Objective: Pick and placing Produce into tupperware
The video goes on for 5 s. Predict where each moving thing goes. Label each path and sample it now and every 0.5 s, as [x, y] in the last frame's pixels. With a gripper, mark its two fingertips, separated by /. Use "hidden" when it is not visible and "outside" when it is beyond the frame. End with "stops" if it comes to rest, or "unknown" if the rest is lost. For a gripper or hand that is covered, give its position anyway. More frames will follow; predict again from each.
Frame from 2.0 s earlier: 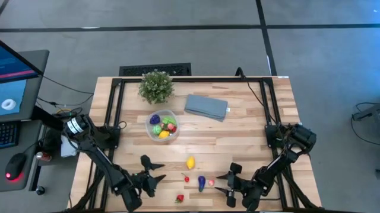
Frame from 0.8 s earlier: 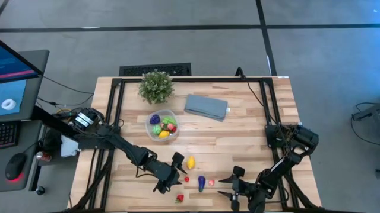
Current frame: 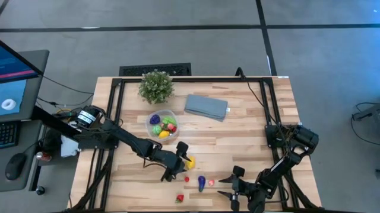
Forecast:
robot's left gripper: [191, 162]/[187, 170] [190, 157]/[185, 164] [192, 159]/[184, 164] [194, 157]/[186, 161] [195, 163]/[187, 165] [195, 160]/[187, 163] [194, 159]/[187, 162] [193, 155]/[186, 158] [189, 144]/[183, 149] [181, 133]/[177, 140] [174, 127]/[170, 134]

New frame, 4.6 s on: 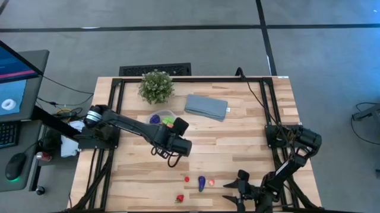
yellow lemon: hidden hidden [160, 127] [157, 128] [154, 127] [152, 124] stops
robot's left gripper: [180, 132]/[175, 139] [172, 125]/[169, 133] [163, 121]/[163, 129] [159, 124]/[161, 132] [155, 120]/[157, 127] [155, 119]/[158, 126] [157, 117]/[160, 126] [164, 136]/[164, 147] [167, 154]/[166, 164] [182, 171]/[178, 181] [185, 171]/[181, 181]

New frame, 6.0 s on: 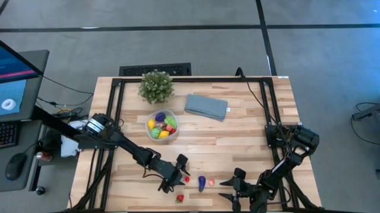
red cherry: [186, 179] [186, 179] [186, 179] [186, 179] [185, 175] [181, 164] [173, 153] [168, 146] hidden hidden [158, 127]
robot's left gripper: [190, 175]/[186, 183] [191, 175]/[186, 183] [191, 176]/[187, 184] [190, 177]/[187, 182] [191, 176]/[188, 180] [186, 162]/[184, 166] [177, 153]/[176, 157] [165, 136]/[164, 140] [157, 126]/[157, 130] [158, 123]/[158, 127] [158, 119]/[158, 126]

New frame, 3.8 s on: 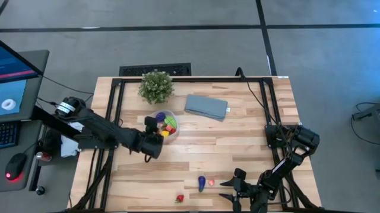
robot's left gripper: [159, 129]/[159, 133] [158, 124]/[158, 128] [158, 120]/[158, 126] [162, 127]/[162, 136] [170, 159]/[167, 168] [174, 179]/[170, 187] [176, 189]/[170, 197] [179, 191]/[174, 199] [179, 191]/[173, 200] [180, 190]/[173, 200] [183, 192]/[177, 202]

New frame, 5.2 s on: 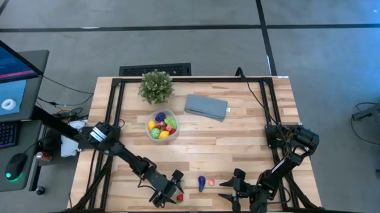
red strawberry: [179, 198] [180, 198] [180, 198] [182, 195] [185, 193] [184, 194] [184, 194] [184, 194] [184, 194] [185, 194] [183, 187]
robot's left gripper: [184, 193]/[177, 203] [184, 193]/[178, 202] [183, 194]/[178, 200] [184, 192]/[180, 198] [187, 189]/[182, 195] [186, 189]/[181, 196] [188, 190]/[181, 198] [188, 190]/[181, 198] [189, 189]/[183, 198] [192, 193]/[185, 201] [190, 194]/[186, 198]

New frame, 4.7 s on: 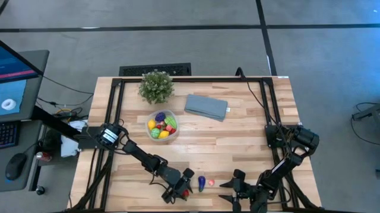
red strawberry: [185, 193] [181, 183] [178, 172] [175, 162] [166, 142] [152, 126] [151, 122] [155, 119] [158, 121] stops
robot's left gripper: [191, 193]/[186, 200] [189, 193]/[186, 197] [187, 182]/[184, 187] [180, 160]/[177, 165] [170, 140]/[169, 145] [157, 124]/[157, 129] [154, 119]/[156, 124] [157, 115]/[159, 120] [163, 118]/[164, 123] [163, 117]/[165, 125] [167, 135]/[166, 145]

